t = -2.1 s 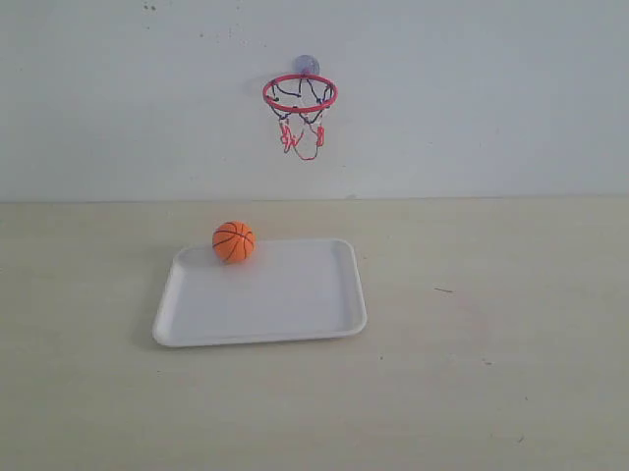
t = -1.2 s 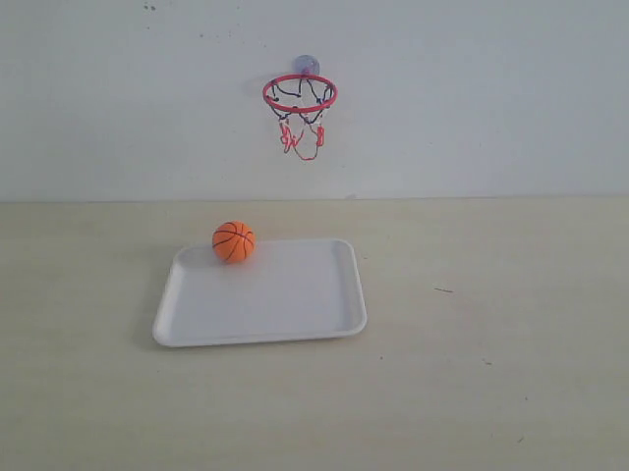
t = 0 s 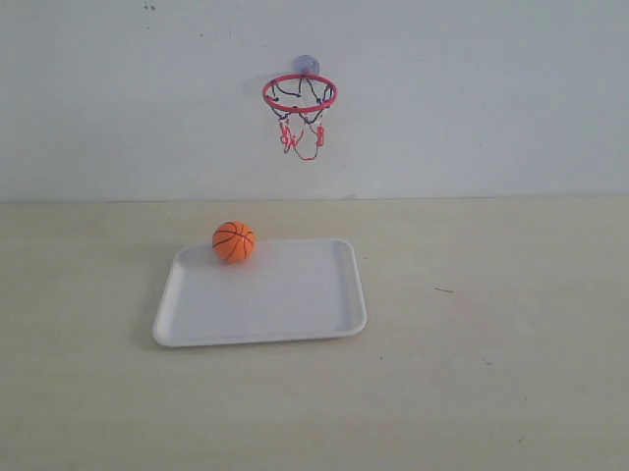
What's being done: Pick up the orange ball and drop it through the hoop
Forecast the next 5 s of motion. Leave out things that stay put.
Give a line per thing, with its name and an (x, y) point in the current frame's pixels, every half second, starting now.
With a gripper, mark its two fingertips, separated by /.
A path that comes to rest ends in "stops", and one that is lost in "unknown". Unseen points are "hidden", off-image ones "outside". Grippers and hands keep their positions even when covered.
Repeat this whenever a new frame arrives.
robot's left gripper: outside outside (146, 148)/(148, 148) (225, 142)/(228, 142) (217, 145)/(257, 152) (181, 141)/(225, 144) (181, 116)/(215, 151) (205, 163)/(249, 180) (214, 213)/(251, 228) (202, 221)/(258, 245) (206, 224)/(269, 243)

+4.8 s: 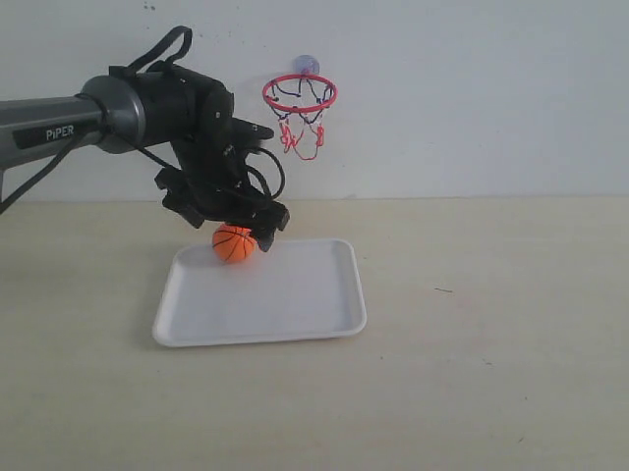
small orange basketball: (234, 241) (234, 241) (234, 241) (234, 241) (234, 241) (234, 241) (234, 241) (236, 243) (218, 235) (181, 170) (201, 101)
robot's left gripper: (204, 224)/(266, 247) (196, 216)/(260, 228) (204, 218)/(262, 228) (203, 228)/(261, 239) (214, 217)/(271, 225) (214, 226)/(273, 231) (212, 229)/(270, 236) (215, 242)/(269, 247) (217, 244)/(253, 245) (157, 169)/(194, 174) (190, 68)/(227, 71)

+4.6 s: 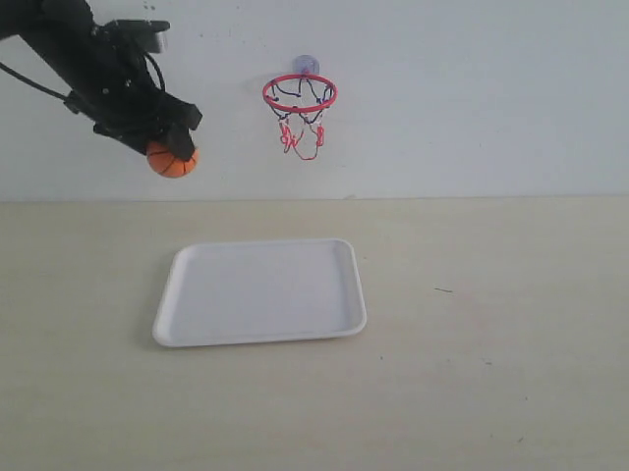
small orange basketball: (173, 154) (208, 87) (243, 21) (263, 35) (274, 53) (285, 51) (289, 47) (297, 91) (324, 167) (375, 193) (383, 199)
robot's left gripper: (153, 150)/(191, 157) (201, 64)/(236, 67) (228, 27)/(258, 13) (251, 41)/(277, 32) (261, 57)/(286, 51) (277, 54)/(304, 53) (274, 49)/(302, 48) (280, 51)/(308, 51) (276, 55)/(304, 53) (238, 121)/(241, 121) (230, 180)/(232, 179)

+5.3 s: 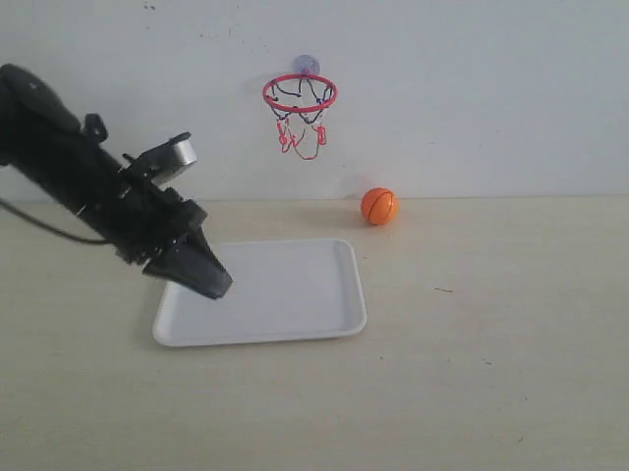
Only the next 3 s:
small orange basketball: (379, 206) (359, 202) (360, 204) (361, 206) (362, 208) stops
robot's left gripper: (222, 286)/(224, 286) (220, 97)/(220, 93) outside outside outside stops

